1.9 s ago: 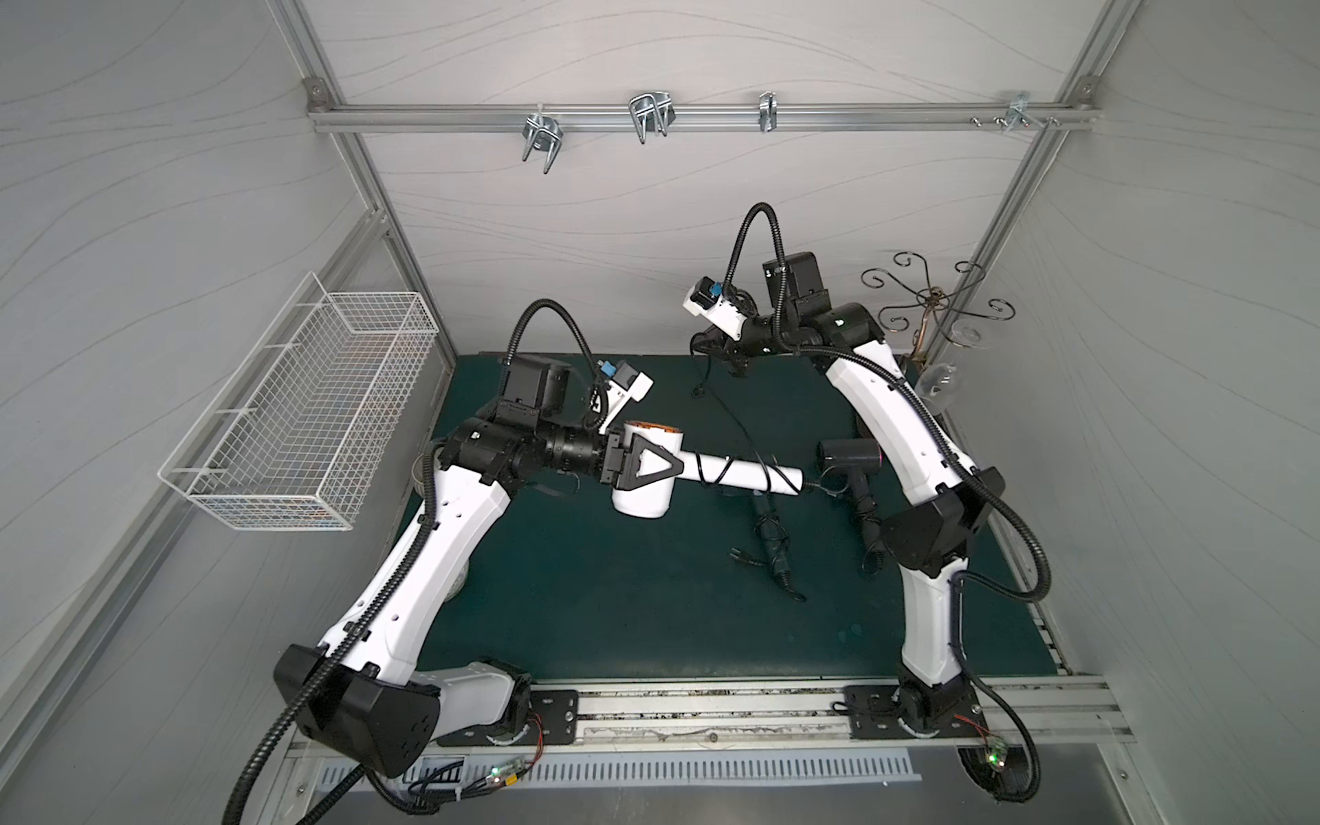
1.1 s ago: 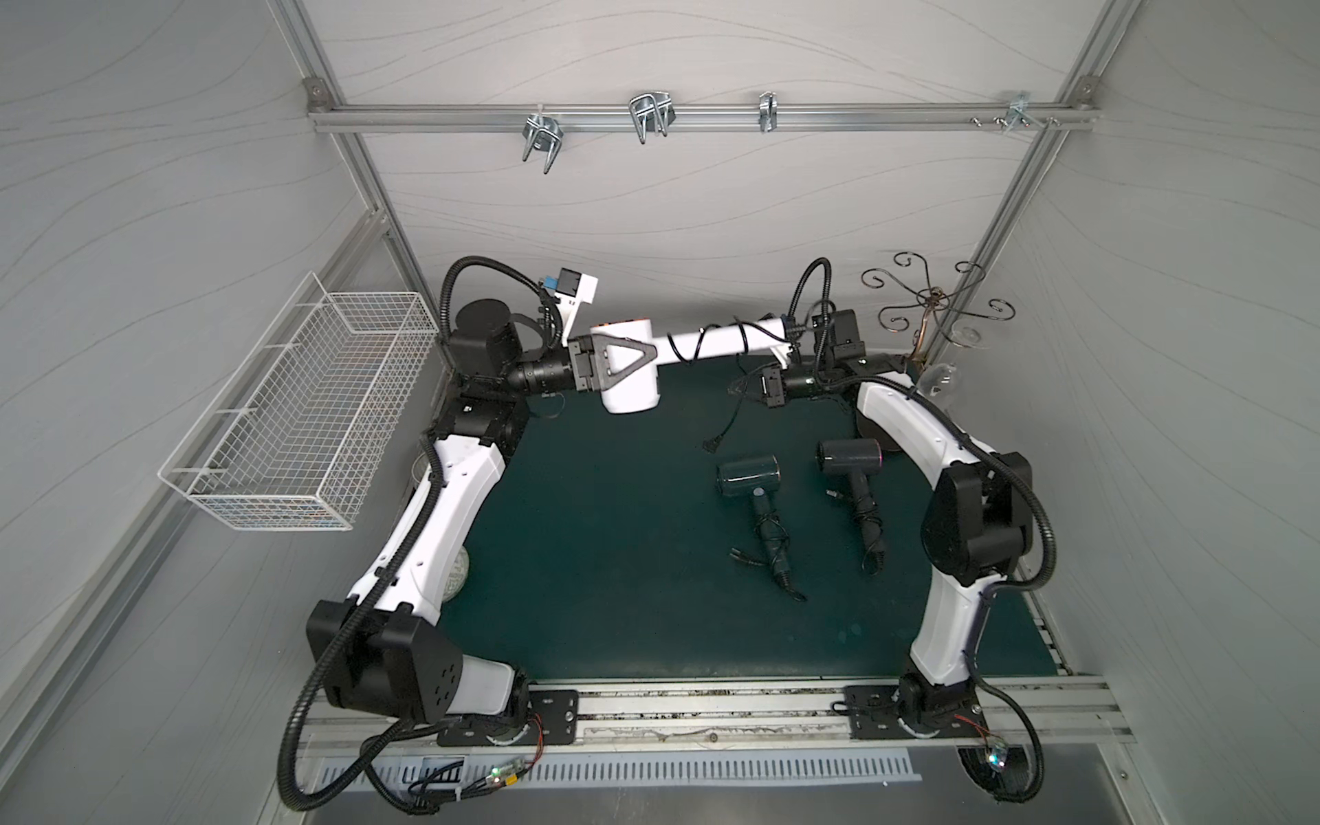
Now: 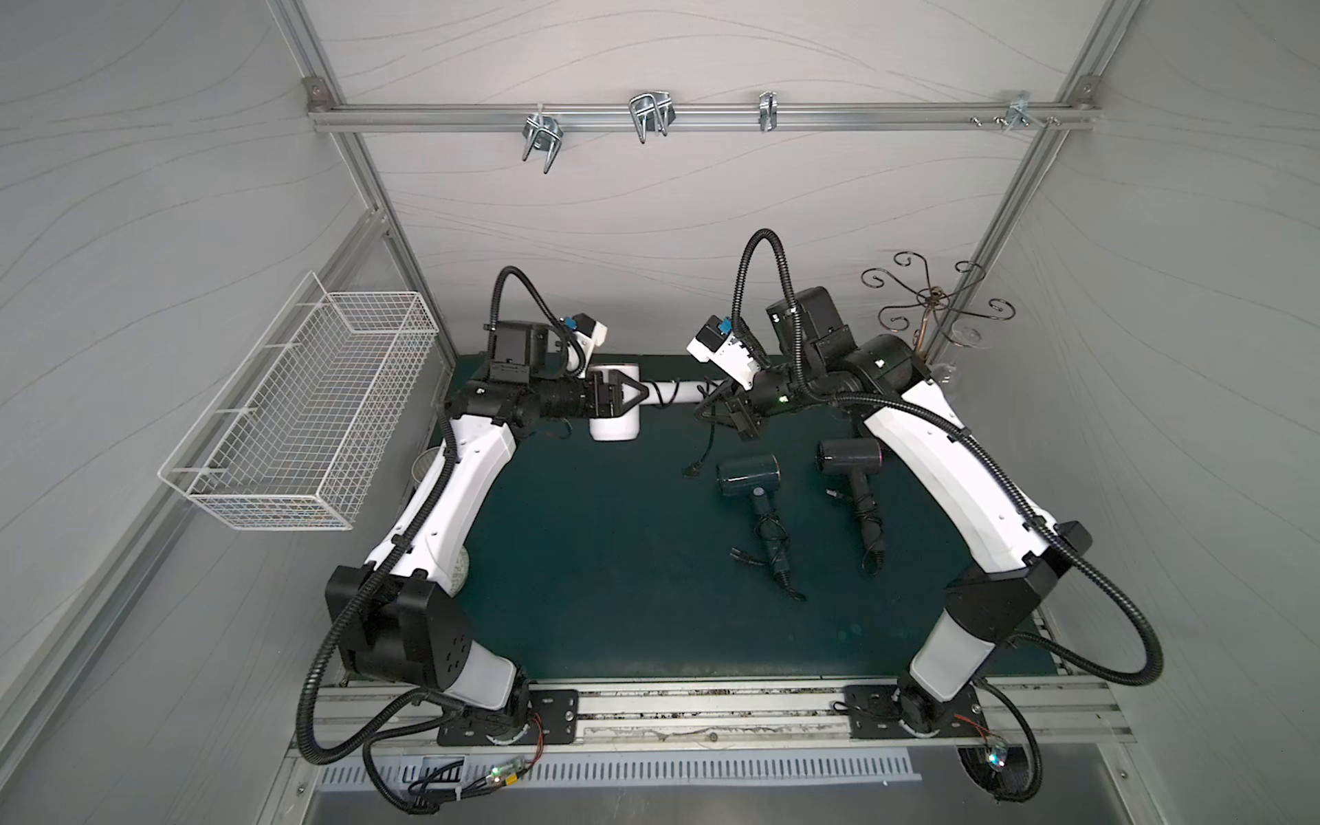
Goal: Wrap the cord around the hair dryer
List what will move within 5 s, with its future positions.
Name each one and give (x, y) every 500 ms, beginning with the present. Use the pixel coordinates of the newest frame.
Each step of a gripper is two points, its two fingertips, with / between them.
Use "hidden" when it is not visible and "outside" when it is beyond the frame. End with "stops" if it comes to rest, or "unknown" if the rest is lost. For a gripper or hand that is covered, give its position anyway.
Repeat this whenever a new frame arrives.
white hair dryer: (646, 398) (662, 427) (678, 442) (692, 438) (695, 404) (685, 371) (677, 358) (671, 356) (667, 354) (662, 351) (654, 342)
black power cord: (697, 408) (714, 415) (728, 427) (744, 426) (759, 402) (759, 372) (752, 362) (748, 359) (745, 356) (742, 353) (734, 342)
left gripper: (648, 390)/(639, 404) (664, 423)/(654, 435) (680, 439)/(669, 451) (692, 436)/(679, 449) (689, 400)/(679, 415) (673, 366)/(666, 384) (661, 356)/(656, 374) (656, 352)/(652, 371) (652, 350)/(648, 368) (648, 347)/(644, 365) (641, 336)/(637, 357)
right gripper: (707, 408)/(712, 417) (724, 371)/(728, 379) (727, 370)/(731, 378) (725, 375)/(729, 384) (739, 385)/(742, 393) (754, 398)/(756, 406) (755, 408)/(757, 416) (755, 412)/(757, 420) (755, 414)/(757, 422) stops

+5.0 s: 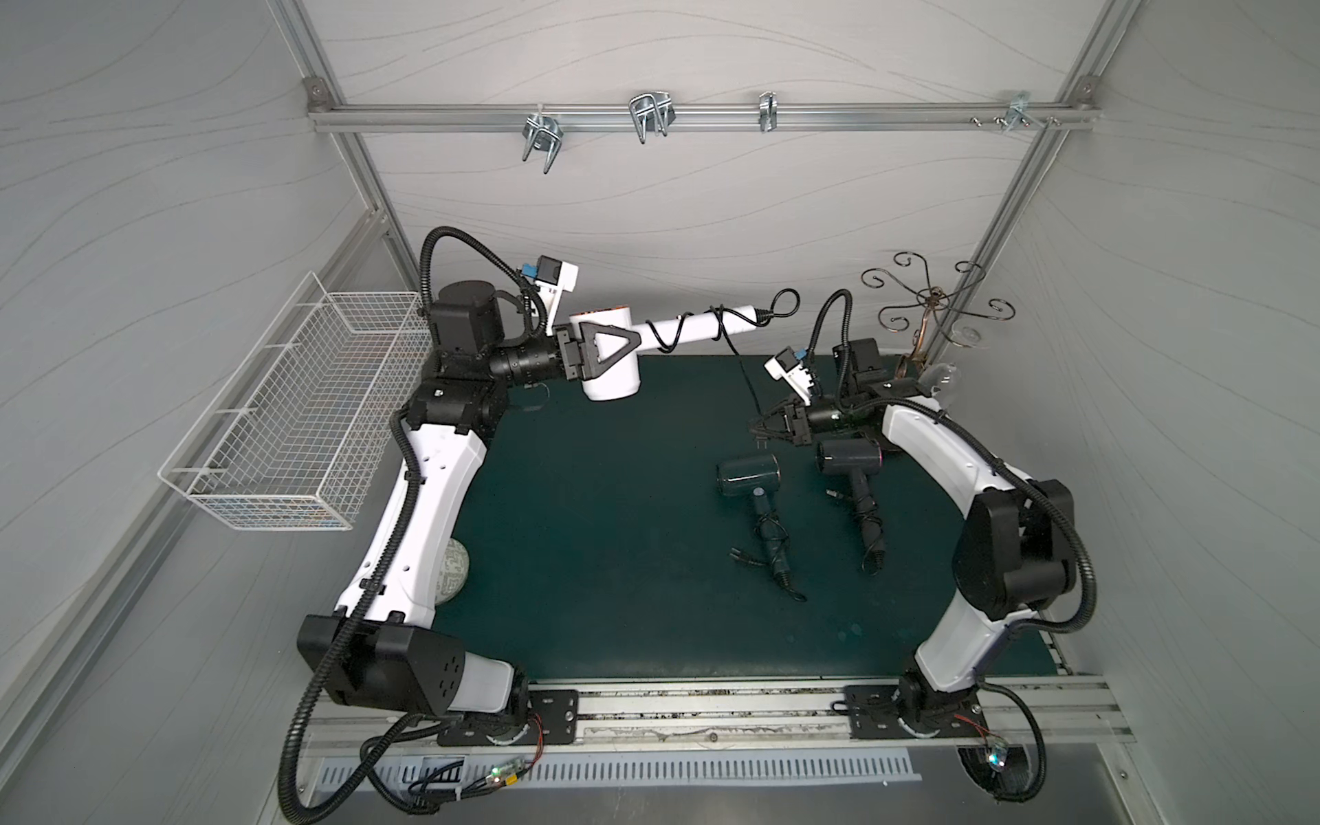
white hair dryer: (654, 342) (633, 353) (650, 408) (663, 441) (676, 473) (688, 499) (689, 505) (683, 519) (680, 526) stops
black power cord: (734, 342) (691, 359) (697, 421) (713, 445) (728, 469) (742, 488) (740, 494) (733, 507) (732, 512) stops
left gripper: (641, 336)/(637, 357) (623, 344)/(615, 363) (658, 402)/(648, 417) (667, 435)/(656, 448) (676, 467)/(665, 480) (684, 492)/(674, 505) (681, 498)/(675, 510) (673, 511)/(669, 524) (669, 517)/(665, 531) stops
right gripper: (759, 423)/(761, 431) (701, 481)/(705, 489) (703, 458)/(707, 466) (705, 456)/(709, 463) (706, 453)/(710, 460) (707, 455)/(712, 461) (704, 470)/(710, 477) (699, 481)/(705, 487) (700, 483)/(706, 489) (701, 475)/(707, 481) (701, 465)/(707, 471)

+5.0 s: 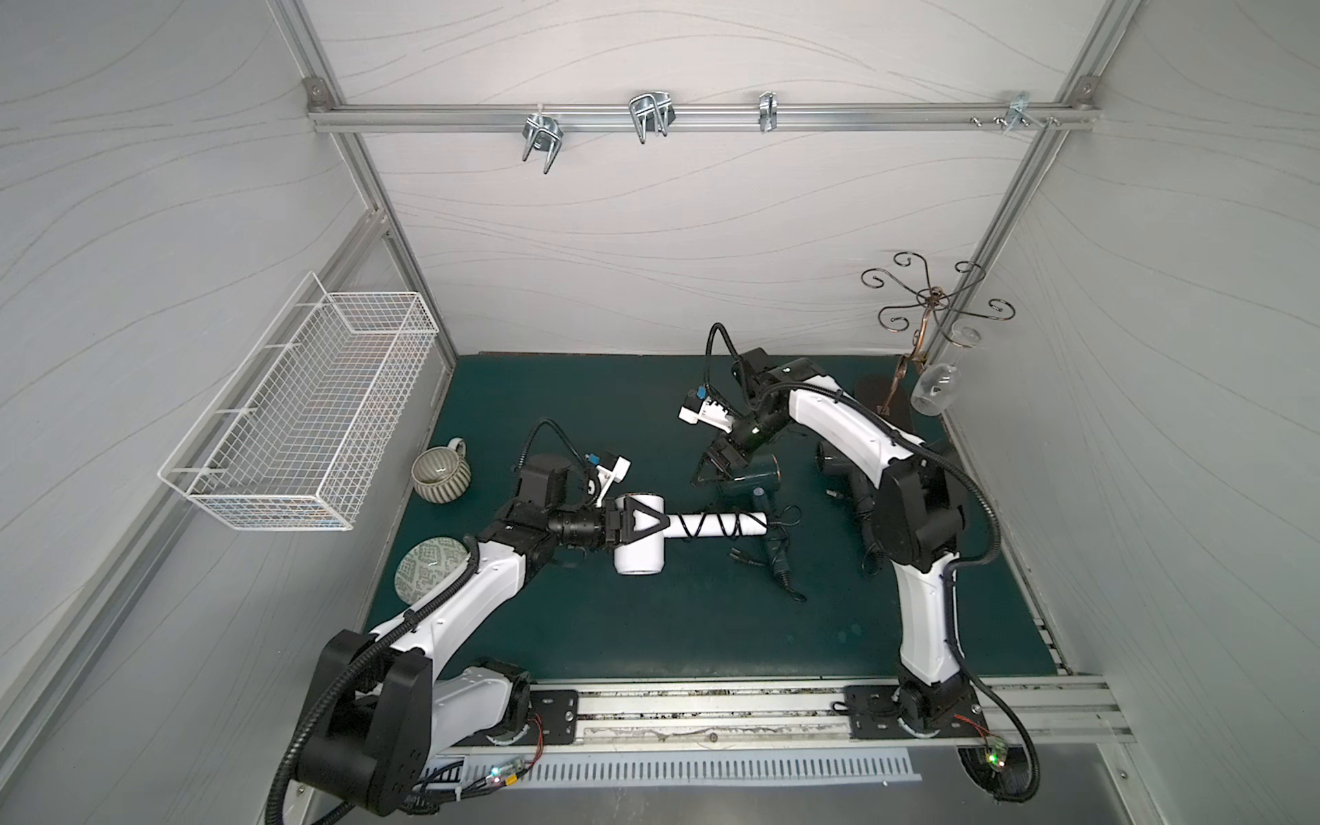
white hair dryer: (679, 530) (677, 534) (676, 529) (675, 526) (669, 526) (665, 526) (655, 517) (644, 522) stops
black power cord: (730, 518) (730, 523) (727, 526) (722, 530) (717, 532) (712, 534) (697, 543) (670, 561) (655, 568) stops
left gripper: (668, 522)/(664, 534) (668, 524)/(664, 536) (666, 519)/(662, 531) (664, 516)/(660, 528) (662, 516)/(656, 528) (660, 514)/(652, 528) (630, 462)/(621, 478) (620, 456)/(612, 475) (616, 461)/(607, 480) (610, 472)/(604, 490) (585, 485)/(587, 506)
right gripper: (701, 464)/(707, 470) (710, 470)/(716, 476) (704, 506)/(711, 512) (698, 522)/(713, 528) (690, 529)/(710, 535) (687, 528)/(708, 536) (678, 530)/(697, 540) (652, 540)/(667, 552) (635, 538)/(647, 551) (651, 507)/(660, 519) (736, 451)/(740, 466)

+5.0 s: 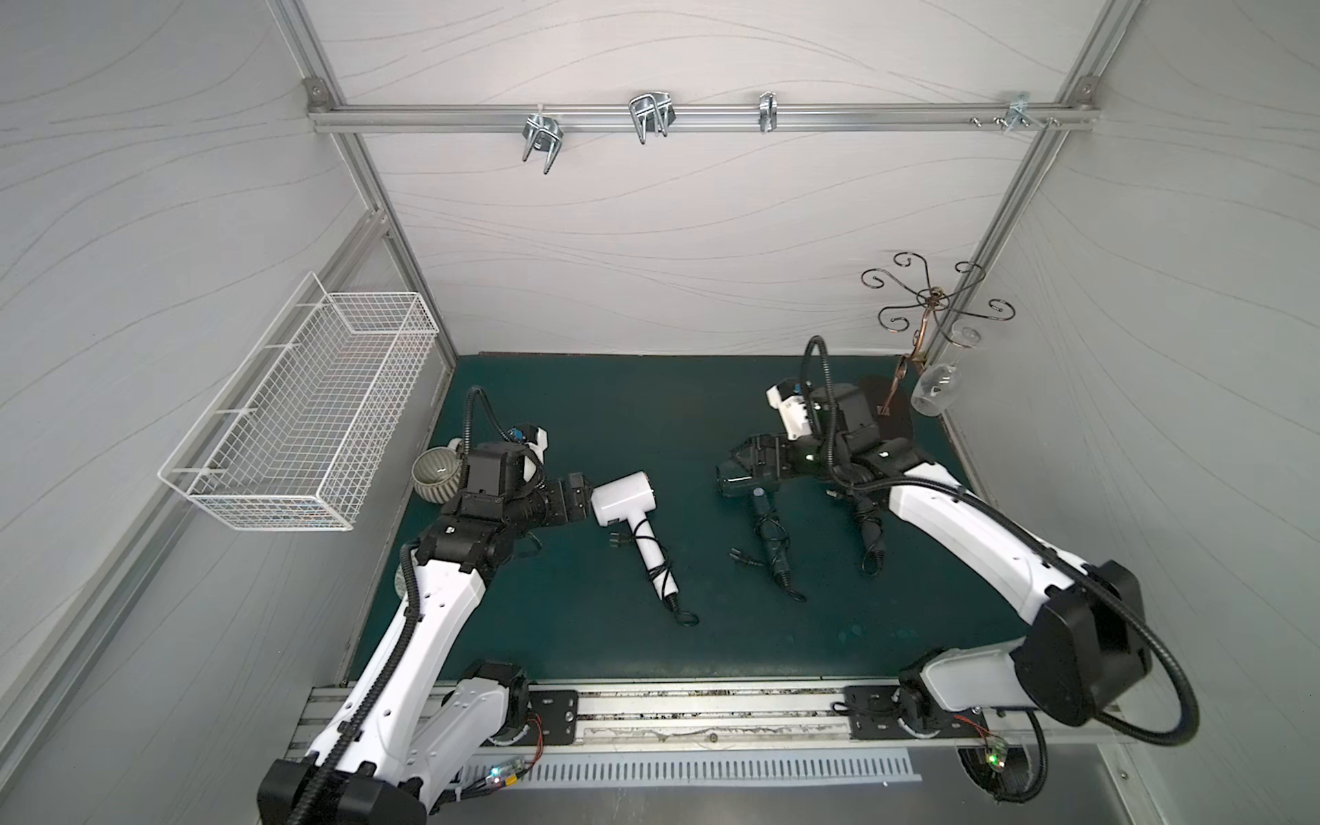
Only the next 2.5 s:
left gripper: (586, 485)/(588, 505) (571, 489)/(575, 514) (562, 481)/(567, 507) stops
right gripper: (730, 452)/(734, 466) (819, 448)/(821, 466) (821, 461)/(825, 481) (822, 470)/(826, 490) stops

